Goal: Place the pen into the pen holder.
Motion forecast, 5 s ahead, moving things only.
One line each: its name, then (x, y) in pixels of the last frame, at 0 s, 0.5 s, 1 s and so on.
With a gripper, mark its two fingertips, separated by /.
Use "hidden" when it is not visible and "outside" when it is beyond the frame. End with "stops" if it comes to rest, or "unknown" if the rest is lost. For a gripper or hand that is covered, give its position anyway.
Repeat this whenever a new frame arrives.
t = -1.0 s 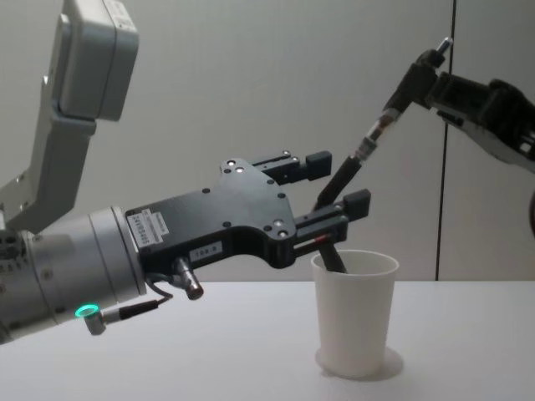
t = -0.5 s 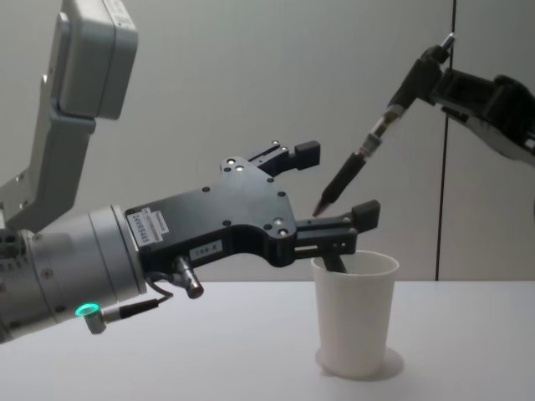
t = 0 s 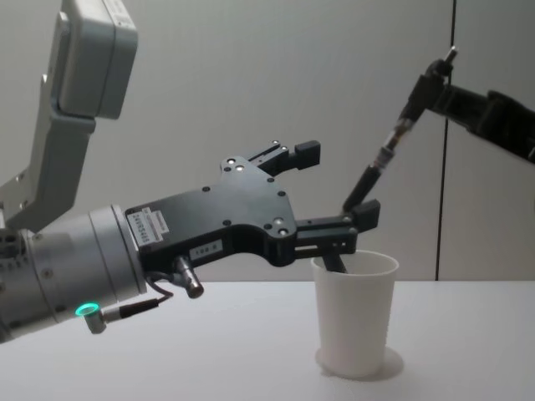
black and clear ballpoint pen: (399, 132) (414, 150) (407, 160) (389, 198) (365, 308) stops
left gripper: (315, 154)/(374, 213) (315, 154)/(374, 213) (315, 154)/(374, 213) (315, 154)/(374, 213) (315, 154)/(374, 213) (315, 154)/(374, 213) (315, 154)/(374, 213) (315, 154)/(374, 213) (315, 154)/(374, 213) (315, 154)/(374, 213) (292, 155)/(355, 204)
right gripper: (420, 89)/(431, 84) (423, 110)/(436, 108) (410, 125)/(423, 123) (389, 139)/(406, 137) (362, 144)/(402, 141) (353, 141)/(414, 137) (368, 135)/(435, 132) (398, 136)/(471, 131) (421, 141)/(499, 136) (428, 143)/(508, 138) (441, 173)/(519, 168)

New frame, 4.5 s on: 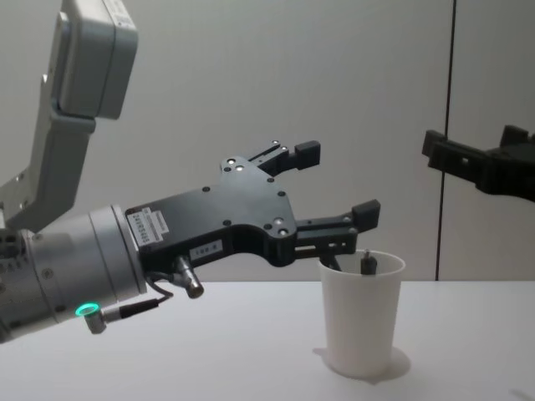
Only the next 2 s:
left gripper: (315, 154)/(374, 213) (292, 155)/(355, 204) (268, 156)/(335, 194) (241, 161)/(312, 191) (222, 167)/(294, 195)
right gripper: (428, 143)/(508, 138) (441, 173)/(519, 168) (455, 203)/(529, 199) (463, 221)/(533, 217) (463, 221)/(533, 217)

